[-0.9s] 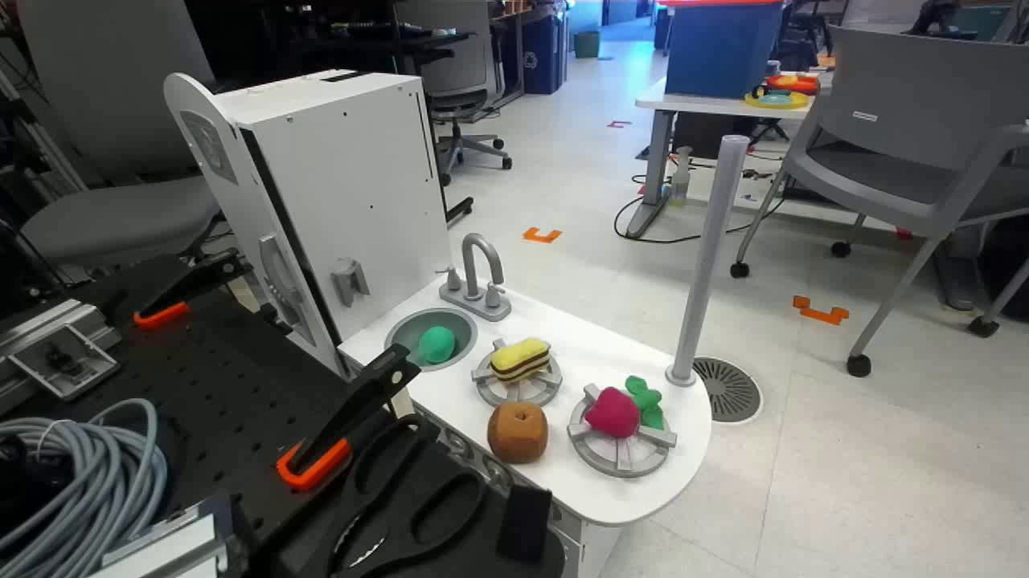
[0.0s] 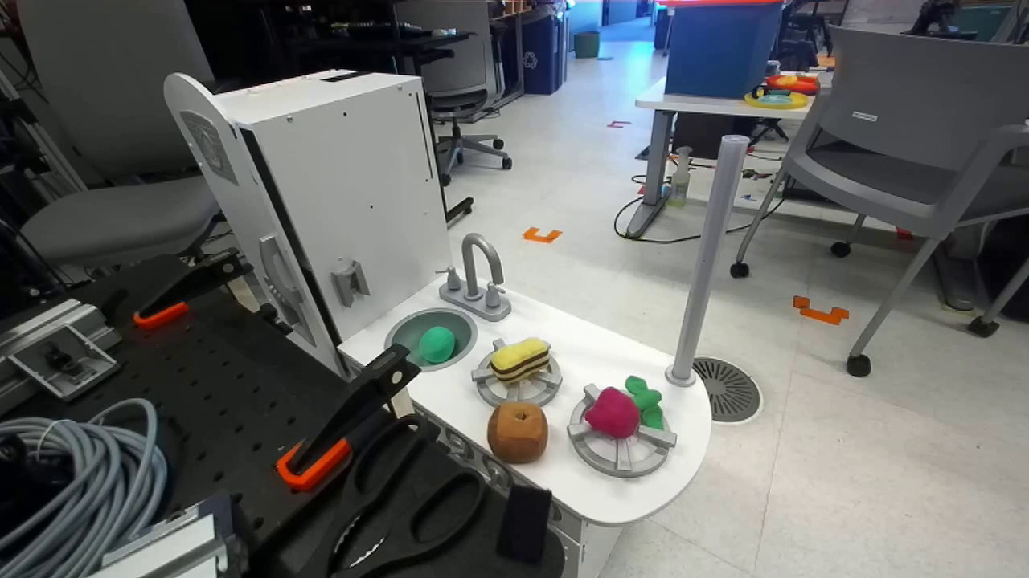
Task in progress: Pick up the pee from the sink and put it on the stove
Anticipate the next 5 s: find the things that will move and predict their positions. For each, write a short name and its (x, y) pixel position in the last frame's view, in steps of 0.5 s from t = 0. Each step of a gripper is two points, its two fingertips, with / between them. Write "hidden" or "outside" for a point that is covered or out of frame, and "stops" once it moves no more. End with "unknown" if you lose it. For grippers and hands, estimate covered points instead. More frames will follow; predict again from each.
gripper: outside outside (399, 131)/(359, 115) (445, 265)/(411, 243) (459, 309)/(425, 291) (459, 327)/(427, 311) (451, 351)/(422, 337) (450, 348)/(437, 342) (444, 348)/(437, 345) (432, 350)/(423, 347) (425, 325)/(416, 322)

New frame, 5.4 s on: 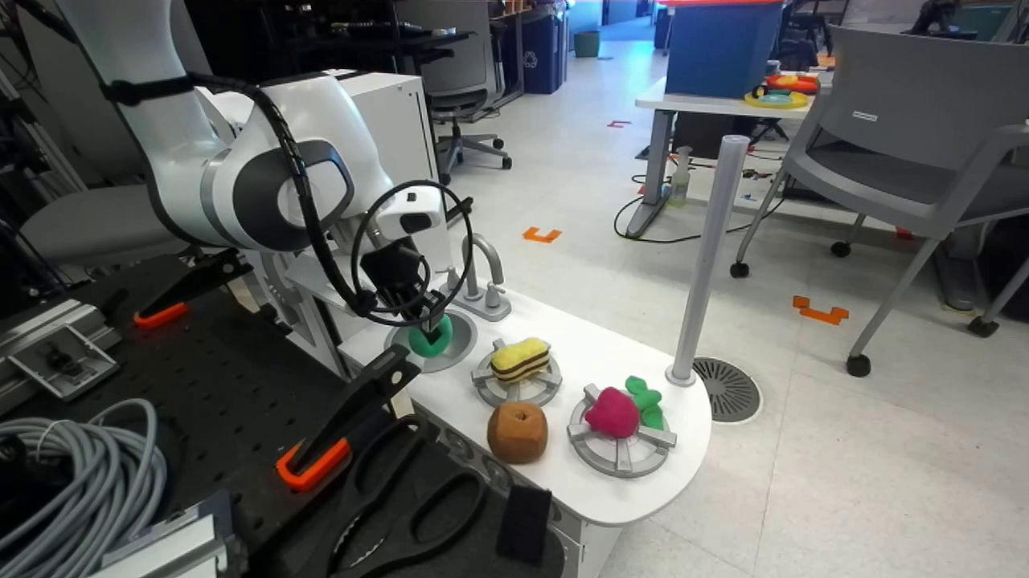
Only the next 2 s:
green plush pea: (429, 334) (451, 345) (463, 366) (457, 372) (452, 377)
gripper: (432, 337)/(424, 333) (456, 348)/(447, 344) (465, 368)/(457, 364) (454, 377)/(446, 373) (461, 380)/(440, 373)

